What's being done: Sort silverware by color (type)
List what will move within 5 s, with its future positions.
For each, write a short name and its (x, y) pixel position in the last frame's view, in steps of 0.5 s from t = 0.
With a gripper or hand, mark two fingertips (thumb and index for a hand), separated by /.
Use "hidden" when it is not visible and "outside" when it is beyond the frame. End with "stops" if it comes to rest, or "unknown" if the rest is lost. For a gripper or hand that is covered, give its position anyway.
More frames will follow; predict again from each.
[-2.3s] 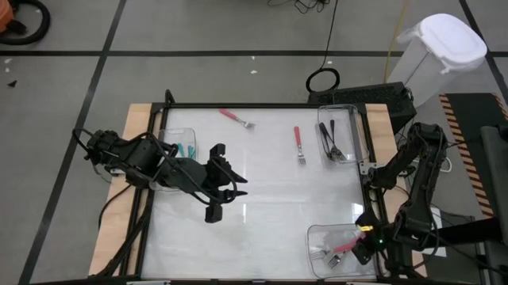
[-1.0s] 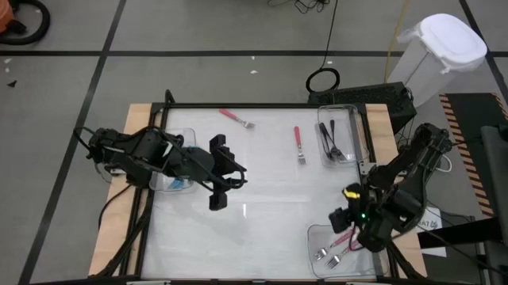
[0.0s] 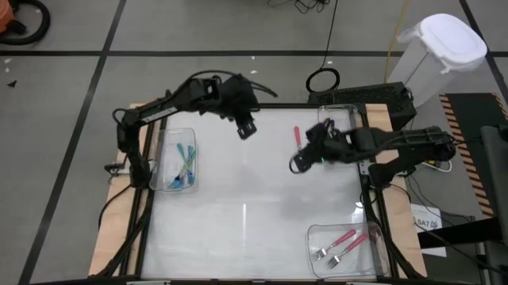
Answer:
human hand: outside outside outside outside outside (204, 280)/(213, 274) (202, 270)/(220, 260) (199, 265)/(221, 253) (200, 264)/(222, 250) (199, 263)/(217, 250) (196, 268)/(211, 256)
robot's left gripper: (250, 115)/(253, 121) (236, 102)/(240, 108) (225, 120)/(228, 125) (209, 125)/(214, 129) (227, 124)/(229, 129) (244, 117)/(245, 123) (241, 116)/(241, 122) (238, 119)/(236, 124) (244, 111)/(242, 117) (239, 113)/(237, 119) (236, 118)/(236, 122)
robot's right gripper: (299, 151)/(307, 146) (295, 134)/(303, 128) (295, 136)/(303, 130) (296, 129)/(305, 125) (295, 127)/(303, 124) (293, 130)/(302, 127) (292, 139)/(300, 135) (291, 143)/(300, 140) (291, 148)/(300, 145) stops

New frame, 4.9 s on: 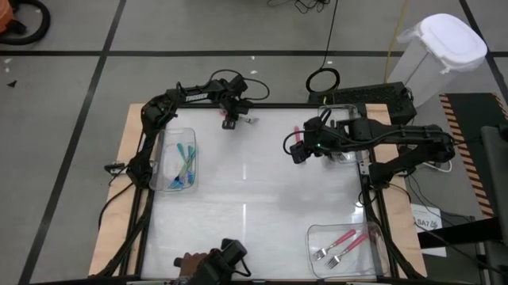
pink-handled fork: (239, 116) (236, 120) (237, 122) (239, 132) (239, 134) (239, 134) (239, 134) (245, 143) stops
human hand: (198, 265)/(213, 253) (191, 277)/(204, 266) (201, 283)/(212, 276) (201, 283)/(212, 278) (191, 283)/(203, 275) (188, 279)/(200, 267) (194, 279)/(204, 276) outside outside outside outside
robot's left gripper: (238, 116)/(237, 121) (233, 121)/(233, 122) (235, 122)/(235, 123) (235, 124)/(235, 125) (234, 120)/(234, 121) (232, 123)/(233, 125) (229, 130)/(230, 132) (234, 137)/(237, 145) (241, 137)/(247, 144) (241, 138)/(247, 144) (245, 147)/(248, 150)

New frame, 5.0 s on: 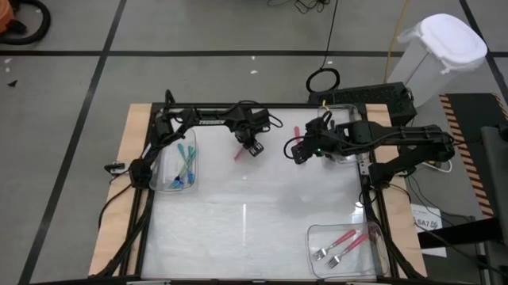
pink-handled fork: (248, 144) (258, 140) (276, 117) (295, 118) (302, 108) (298, 90) (291, 89) (291, 90) (292, 96) (291, 101) (296, 97)
robot's left gripper: (245, 147)/(248, 150) (255, 141)/(256, 142) (275, 116)/(276, 116) (297, 118)/(298, 119) (303, 109)/(304, 110) (302, 92)/(303, 93) (294, 90)/(295, 91) (293, 91)/(295, 91) (295, 96)/(296, 97) (296, 101)/(297, 102) (286, 106)/(293, 110)
robot's right gripper: (296, 148)/(305, 144) (300, 150)/(308, 145) (318, 140)/(325, 134) (319, 141)/(325, 135) (314, 138)/(319, 132) (303, 128)/(306, 119) (293, 122)/(301, 112) (286, 121)/(295, 111) (284, 122)/(291, 114) (286, 120)/(289, 116) (290, 120)/(293, 117)

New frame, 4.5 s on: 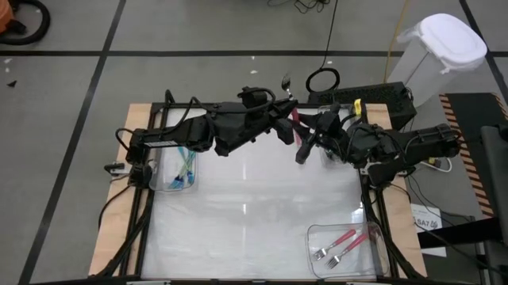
pink-handled fork: (291, 101) (296, 97) (299, 121) (308, 152) (321, 185) (336, 218) (344, 249) (348, 253) (346, 255) stops
robot's left gripper: (296, 101)/(297, 102) (286, 106)/(293, 110) (240, 100)/(247, 107) (225, 110)/(233, 117) (225, 112)/(232, 119) (224, 109)/(232, 116) (224, 105)/(231, 112) (226, 112)/(233, 119) (228, 120)/(234, 128) (230, 119)/(236, 126) (239, 121)/(246, 128)
robot's right gripper: (286, 120)/(289, 116) (290, 120)/(293, 117) (304, 136)/(305, 131) (315, 175)/(315, 170) (341, 203)/(340, 199) (362, 231)/(362, 226) (378, 253)/(377, 248) (379, 254)/(378, 248) (370, 255)/(368, 250) (360, 253)/(359, 248) (358, 252)/(356, 247)

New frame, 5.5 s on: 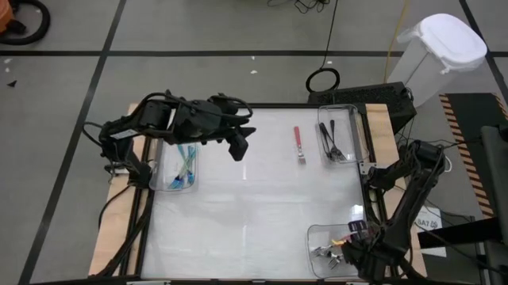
robot's left gripper: (250, 122)/(256, 130) (250, 115)/(255, 124) (249, 112)/(253, 121) (242, 114)/(246, 123) (241, 113)/(244, 122) (237, 116)/(242, 125) (236, 123)/(240, 132) (236, 122)/(240, 131) (236, 121)/(239, 130) (235, 117)/(239, 126) (235, 116)/(239, 126)
robot's right gripper: (359, 259)/(356, 248) (355, 249)/(353, 236) (302, 178)/(311, 173) (292, 127)/(302, 127) (292, 128)/(303, 124) (287, 131)/(297, 126) (289, 141)/(299, 137) (292, 144)/(302, 140) (296, 149)/(305, 146) (292, 150)/(301, 147) (292, 151)/(298, 149)

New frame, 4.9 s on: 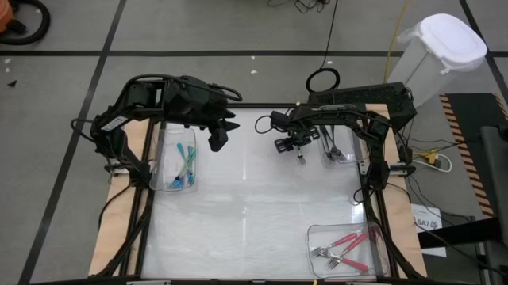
pink-handled fork: (297, 146) (294, 147) (294, 148) (292, 143) (285, 130) (276, 112) (271, 94) (272, 78) (272, 74) (273, 70) (273, 69)
robot's left gripper: (235, 116)/(239, 126) (235, 115)/(239, 125) (235, 115)/(239, 125) (234, 110)/(238, 119) (231, 100)/(237, 108) (231, 95)/(242, 107) (246, 99)/(259, 112) (244, 91)/(261, 103) (248, 88)/(266, 98) (261, 91)/(278, 100) (260, 91)/(271, 95)
robot's right gripper: (292, 151)/(299, 148) (293, 152)/(296, 151) (294, 154)/(296, 153) (292, 147)/(294, 147) (281, 130)/(284, 130) (274, 112)/(276, 113) (265, 93)/(266, 94) (270, 75)/(271, 75) (272, 70)/(273, 69) stops

